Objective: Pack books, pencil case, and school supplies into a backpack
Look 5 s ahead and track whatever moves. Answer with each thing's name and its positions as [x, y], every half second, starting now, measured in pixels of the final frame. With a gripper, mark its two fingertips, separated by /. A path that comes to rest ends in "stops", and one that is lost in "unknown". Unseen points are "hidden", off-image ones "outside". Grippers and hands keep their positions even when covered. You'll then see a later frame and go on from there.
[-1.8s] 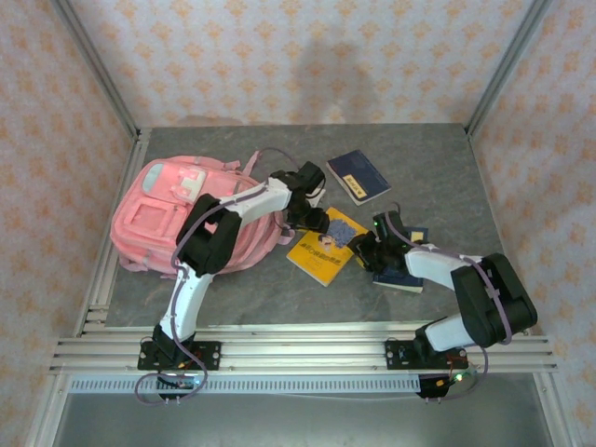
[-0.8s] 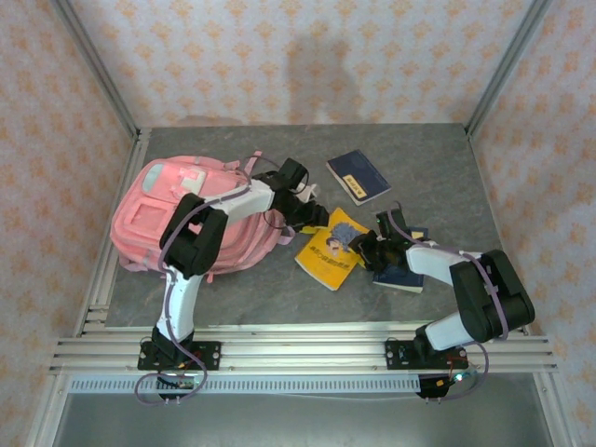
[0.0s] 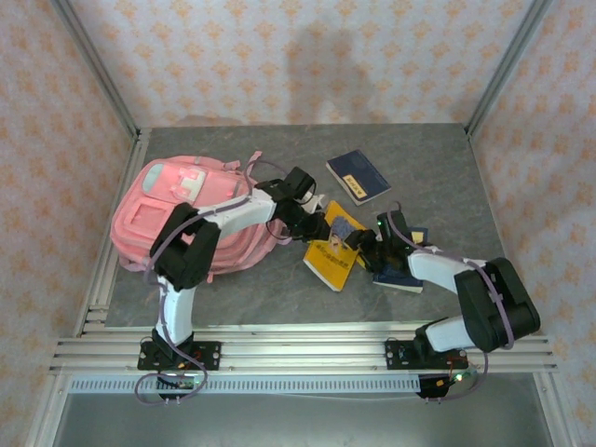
pink backpack: [197, 214] [197, 214] [197, 214] [197, 214] [197, 214] [197, 214] [197, 214] [207, 217] [238, 223] [247, 228] [250, 231]
yellow book: [335, 246] [318, 203] [305, 191] [294, 181] [302, 191] [324, 212] [340, 230] [346, 236] [352, 238] [355, 234] [359, 228]
robot's left gripper: [331, 242]/[333, 241] [312, 206]/[314, 204] [299, 187]/[300, 185] [296, 189]/[298, 187] [295, 194]/[297, 192] [251, 190]/[269, 183] [228, 204]/[246, 200] [254, 212]/[254, 212] [285, 209]/[285, 209] [280, 205]/[280, 205] [280, 202]/[280, 202]
robot's right gripper: [340, 247]/[352, 256] [342, 212]/[352, 230] [311, 199]/[312, 216] [317, 192]/[317, 198] [311, 197]/[312, 199] [340, 213]/[342, 215] [349, 235]/[353, 236] [354, 235]/[358, 236] [356, 237]/[360, 237] [361, 231]/[365, 231] [360, 226]/[364, 227]

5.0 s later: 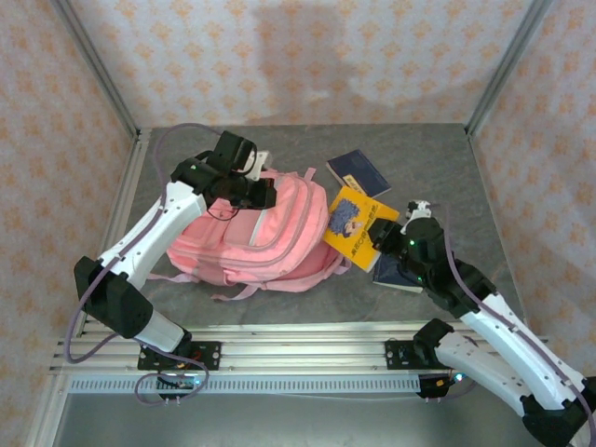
yellow book: [359, 228] [337, 223] [333, 223] [333, 223] [327, 228] hidden hidden hidden [249, 221] [256, 225] hidden
robot's left gripper: [280, 202]/[280, 202] [274, 202]/[286, 204] [303, 210]/[318, 215] [315, 218]/[317, 219] [292, 198]/[292, 198] [275, 193]/[275, 193] [277, 195]/[277, 195] [280, 195]/[280, 195] [274, 189]/[274, 189] [277, 192]/[277, 192] [306, 219]/[306, 219]
robot's right gripper: [364, 226]/[367, 226] [343, 223]/[345, 225] [341, 221]/[342, 222] [341, 221]/[342, 223] [341, 227]/[342, 228] [324, 239]/[326, 241] [288, 216]/[290, 218] [249, 218]/[252, 219] [242, 214]/[260, 219] [289, 214]/[310, 217] [386, 221]/[410, 235]

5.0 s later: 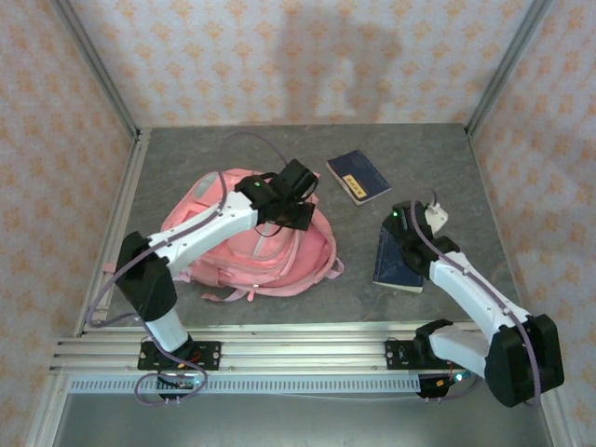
pink backpack: [248, 233] [236, 226] stops
navy book with yellow label: [401, 258] [399, 258] [377, 254] [358, 251] [353, 251] [352, 250] [356, 248] [357, 246] [348, 240] [321, 208] [297, 183]
robot's left gripper: [306, 220]/[306, 220] [286, 213]/[294, 215] [320, 189]/[337, 195] [348, 235]/[363, 241] [341, 234]/[355, 238] [343, 234]/[355, 237] [351, 230]/[357, 230] [359, 235]/[365, 235] [351, 231]/[352, 231] [320, 182]/[322, 181] [288, 182]/[290, 181]
robot's right gripper: [387, 222]/[411, 236] [398, 244]/[419, 261] [398, 248]/[410, 256] [370, 247]/[378, 250] [367, 248]/[371, 250] [367, 248]/[370, 250] [368, 248]/[370, 249] [367, 246]/[369, 248] [369, 229]/[381, 235] [374, 201]/[387, 209] [363, 191]/[370, 198]

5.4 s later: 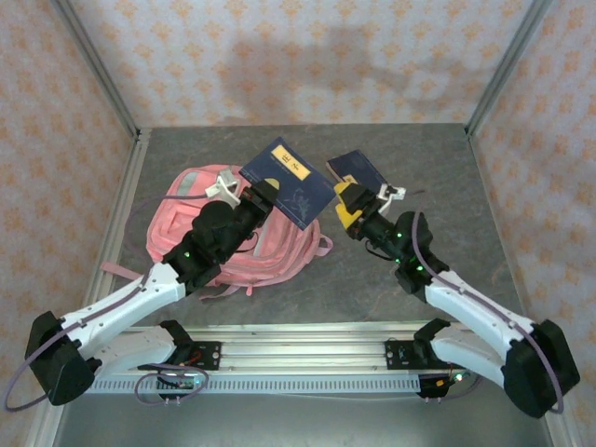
navy book with yellow label: [289, 183] [287, 180] [285, 181] [302, 183] [304, 194] [302, 194] [302, 197] [334, 211] [366, 225] stops
robot's left gripper: [281, 185]/[281, 184] [277, 182]/[278, 181] [276, 184]/[277, 183] [267, 189]/[275, 178] [288, 190]/[289, 188] [284, 189]/[285, 188] [284, 191]/[285, 190] [270, 205]/[284, 201] [272, 212]/[292, 215] [271, 217]/[289, 220] [282, 225]/[283, 225]
robot's right gripper: [328, 197]/[334, 206] [314, 199]/[313, 207] [301, 196]/[301, 197] [319, 197]/[319, 197] [320, 210]/[321, 210] [319, 210]/[320, 210] [315, 212]/[315, 212] [355, 222]/[357, 222] [368, 233]/[370, 234] stops

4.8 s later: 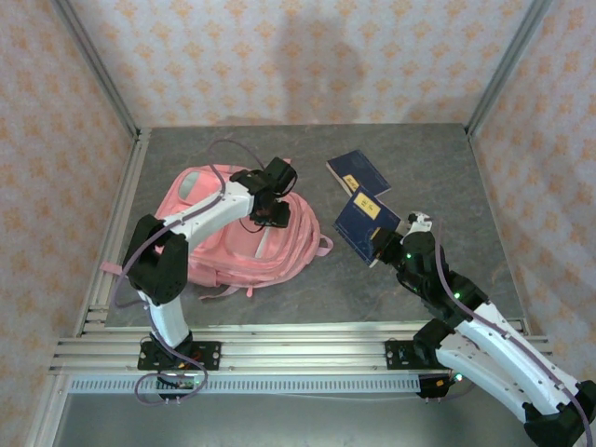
pink backpack: [235, 225] [235, 225] [242, 229] [246, 231] [247, 230] [248, 229] [250, 229] [248, 227] [244, 224] stops
navy book with yellow label: [366, 225] [370, 226] [370, 226] [355, 228] [336, 230] [318, 232] hidden hidden hidden hidden hidden
robot's left gripper: [279, 223]/[287, 224] [281, 220]/[281, 220] [276, 213]/[276, 213] [273, 203]/[273, 203] [272, 201]/[272, 201] [273, 196]/[273, 196] [276, 195]/[276, 195] [275, 189]/[275, 189] [271, 184]/[271, 184] stops
robot's right gripper: [369, 234]/[371, 234] [372, 235]/[374, 235] [372, 235]/[374, 235] [362, 238]/[364, 238] [346, 231]/[347, 232] [330, 234]/[331, 235] [295, 232]/[296, 232] [264, 236]/[264, 236] [238, 227]/[240, 227] [226, 221]/[237, 226] [240, 224]/[252, 231]

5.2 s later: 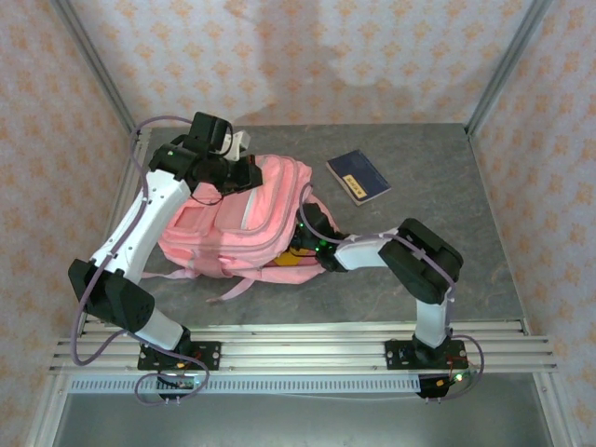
pink backpack: [241, 221] [242, 220] [248, 221] [254, 222] [257, 224] [256, 228] [256, 228] [256, 228] [256, 228] [250, 226] [242, 223]
yellow book: [278, 238] [279, 237] [285, 235] [290, 233] [293, 232] hidden hidden hidden hidden hidden hidden
navy book with yellow label: [359, 177] [359, 177] [359, 177] [359, 177] [359, 177] [359, 177] [365, 195] [373, 215] [370, 233] [367, 245] [367, 245]
robot's left gripper: [268, 181]/[268, 181] [266, 181]/[266, 181] [266, 179]/[266, 179] [264, 178]/[264, 178] [284, 209]/[284, 209] [296, 166]/[309, 165] [294, 187]/[306, 186] [312, 182]/[324, 182] [351, 226]/[363, 227] [351, 239]/[361, 240] [324, 222]/[333, 221]
robot's right gripper: [244, 229]/[256, 235] [260, 237]/[272, 241] [291, 232]/[295, 233] [322, 217]/[326, 219] [372, 190]/[378, 193] [372, 178]/[372, 178] [359, 181]/[359, 181] [372, 214]/[372, 214] [361, 255]/[363, 257] [396, 238]/[407, 247] [384, 238]/[396, 245]

